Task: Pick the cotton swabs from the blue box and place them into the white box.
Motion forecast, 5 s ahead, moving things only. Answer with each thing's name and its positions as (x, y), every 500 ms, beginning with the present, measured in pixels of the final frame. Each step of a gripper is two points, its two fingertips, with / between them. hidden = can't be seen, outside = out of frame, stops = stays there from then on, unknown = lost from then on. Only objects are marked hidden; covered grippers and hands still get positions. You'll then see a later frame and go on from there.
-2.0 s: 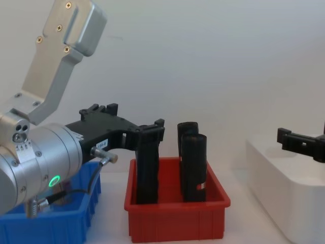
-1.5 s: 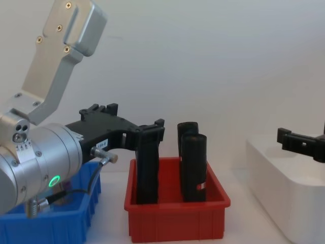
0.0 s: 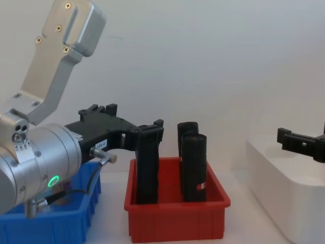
clear swab jar with light blue lid: (39, 205) (39, 205) (39, 205) (39, 205) (39, 205) (39, 205) (39, 205) (37, 205) (37, 199) (50, 172) (76, 140)
left gripper: (112, 109)/(159, 125) (96, 117)/(142, 135) (76, 131)/(119, 143) (50, 146)/(92, 154) (36, 158)/(76, 164) (31, 168)/(67, 173) (25, 178)/(58, 182) (32, 183)/(53, 187) (34, 178)/(51, 182) (48, 149)/(66, 153) (75, 115)/(93, 120)

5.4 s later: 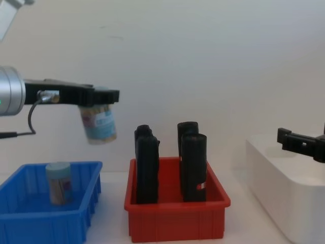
clear swab jar with light blue lid: (97, 116) (136, 94) (170, 86) (182, 83) (187, 83) stops
left gripper: (96, 90)/(116, 96) (133, 64)/(157, 75) (170, 53)/(194, 65) (184, 49)/(207, 63) (189, 48)/(212, 62) stops
right gripper: (282, 135)/(324, 128) (282, 135)/(324, 128) (282, 135)/(324, 128) (282, 136)/(324, 128) (275, 139)/(317, 128) (255, 133)/(291, 118) (231, 124)/(262, 109) (208, 116)/(234, 101) (196, 112)/(220, 97) (189, 110)/(211, 95) (183, 105)/(204, 92)

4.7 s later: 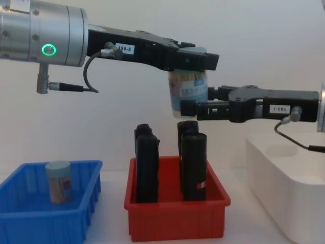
clear swab jar with light blue lid: (188, 82) (187, 82) (187, 80) (194, 83) (211, 89) (250, 94) (279, 103) (308, 112) (324, 124) (324, 138) hidden
right gripper: (186, 108)/(208, 94) (181, 103)/(199, 91) (180, 101)/(194, 90) (186, 103)/(201, 92) (203, 109)/(218, 98) (240, 112)/(257, 102) (270, 119)/(283, 110) (300, 126)/(309, 119) (318, 136)/(324, 128) (317, 148)/(324, 140) (314, 150)/(324, 141)

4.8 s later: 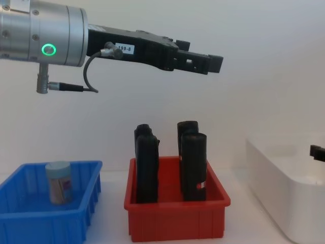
left gripper: (185, 46)/(217, 64) (185, 46)/(217, 64) (185, 46)/(217, 64) (185, 46)/(217, 64) (182, 50)/(215, 69) (168, 66)/(205, 86) (152, 81)/(193, 101) (134, 95)/(178, 113) (119, 105)/(165, 122) (113, 108)/(161, 125) (113, 108)/(160, 125)
right gripper: (314, 151)/(324, 142) (314, 150)/(324, 140) (316, 143)/(324, 134) (319, 134)/(324, 126) (315, 134)/(324, 126) (297, 137)/(324, 129) (286, 137)/(324, 129) (282, 136)/(324, 128) (282, 135)/(324, 128) (282, 135)/(324, 128) (280, 139)/(324, 130)

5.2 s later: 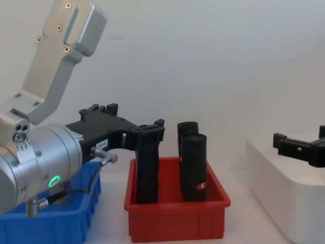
black bag roll with red label: (194, 176) (194, 176) (194, 176) (194, 176) (194, 176) (194, 176) (194, 176) (194, 176) (193, 170) (202, 148) (221, 115)
right gripper: (278, 141)/(324, 132) (256, 155)/(299, 143) (229, 157)/(266, 144) (206, 159)/(240, 145) (196, 161)/(227, 146) (188, 161)/(219, 145) (184, 159)/(213, 144) (181, 156)/(203, 144) (182, 148)/(195, 139) (191, 124)/(205, 117) (210, 89)/(225, 84)

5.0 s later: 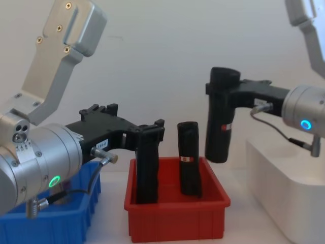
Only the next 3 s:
black bag roll with red label: (221, 115) (268, 102) (292, 122) (300, 163) hidden hidden hidden
right gripper: (210, 89)/(225, 84) (257, 74)/(275, 70) (279, 75)/(304, 70) (287, 85)/(319, 80) (283, 91)/(324, 84) stops

